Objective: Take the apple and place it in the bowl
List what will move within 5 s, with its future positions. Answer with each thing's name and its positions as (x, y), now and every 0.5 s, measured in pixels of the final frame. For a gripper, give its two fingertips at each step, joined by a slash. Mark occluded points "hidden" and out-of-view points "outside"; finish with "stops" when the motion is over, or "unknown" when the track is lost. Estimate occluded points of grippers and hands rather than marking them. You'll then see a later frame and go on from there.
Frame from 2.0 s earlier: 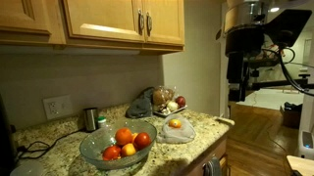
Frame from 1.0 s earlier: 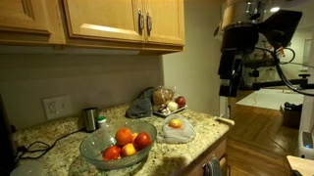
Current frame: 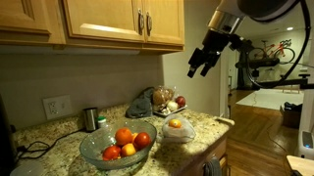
gripper: (202, 75)/(190, 76) (201, 82)/(189, 85) (196, 85)/(183, 88) (191, 88)/(178, 91) (186, 92)/(173, 95) (184, 94)/(171, 97) (181, 97)/(168, 100) (185, 103)/(172, 107) (184, 108)/(171, 113) (184, 112)/(171, 117) (183, 113)/(170, 118)

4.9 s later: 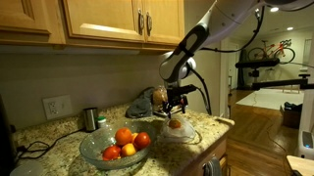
gripper: (183, 113)/(171, 118) (182, 115)/(170, 120) (181, 114)/(169, 120) (181, 114)/(171, 119) (179, 117)/(174, 119) (177, 118)/(174, 120) (179, 117)/(170, 122) (180, 119)/(170, 124) (178, 119)/(171, 123) (176, 118)/(170, 121) (180, 118)/(169, 124)

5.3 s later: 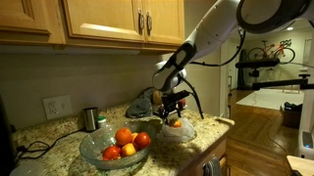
small red-yellow apple with sticker: (175, 124) (175, 123) (175, 123) (175, 123) (175, 124) (175, 124) (176, 124) (177, 124) (176, 120) (175, 115) (174, 111)
gripper: (179, 117)/(168, 123) (175, 116)/(163, 122) (175, 116)/(164, 123) (177, 118)/(166, 125) (179, 121)/(168, 127) (181, 121)/(170, 128) (182, 123)/(172, 129) (181, 124)/(173, 129) (179, 122)/(171, 127) (178, 116)/(169, 120) (180, 112)/(171, 116)

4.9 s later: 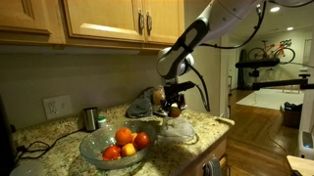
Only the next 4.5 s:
small red-yellow apple with sticker: (175, 112) (173, 110) (167, 109) (159, 110) (150, 108) (142, 110) (137, 115) (134, 124) (130, 131) (129, 132)
gripper: (179, 112)/(170, 116) (178, 111)/(169, 114) (171, 109)/(162, 113) (162, 112)/(153, 116) (152, 109)/(143, 112) (145, 110)/(136, 114) (141, 115)/(131, 120) (138, 123)/(128, 128) (138, 119)/(125, 125) (138, 118)/(125, 124)

